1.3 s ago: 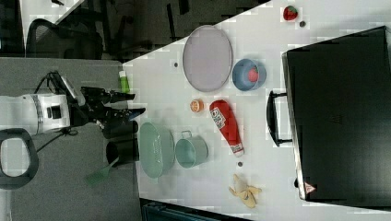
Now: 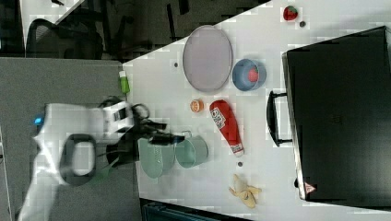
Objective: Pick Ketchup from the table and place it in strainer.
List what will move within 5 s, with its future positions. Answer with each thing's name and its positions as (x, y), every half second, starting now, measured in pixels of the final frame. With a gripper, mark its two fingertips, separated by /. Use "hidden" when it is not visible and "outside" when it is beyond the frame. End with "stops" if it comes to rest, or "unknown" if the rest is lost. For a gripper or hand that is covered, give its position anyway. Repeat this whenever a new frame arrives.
red ketchup bottle: (227, 126) (227, 126) (227, 126) (227, 125) (227, 122) (208, 123) (165, 119) (136, 124) (126, 137) (127, 145) (145, 144)
black two-finger gripper: (166, 126)/(185, 139) (187, 121)/(201, 125) (204, 121)/(219, 121) (218, 124)/(236, 123) (222, 124)/(238, 125) (205, 125)/(221, 126) (164, 124)/(180, 123) (135, 130)/(151, 129) (125, 143)/(139, 143) (123, 152)/(136, 151) (137, 150)/(150, 150)

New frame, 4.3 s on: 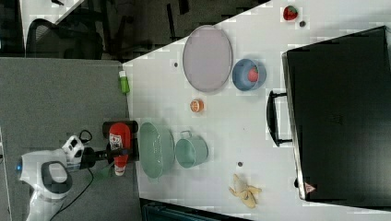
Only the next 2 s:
red ketchup bottle: (120, 146) (138, 144) (150, 144) (153, 145) (155, 145)
black two-finger gripper: (119, 152)/(131, 151) (132, 151)/(145, 150) (135, 146)/(148, 147) (123, 136)/(137, 141) (116, 131)/(131, 138)

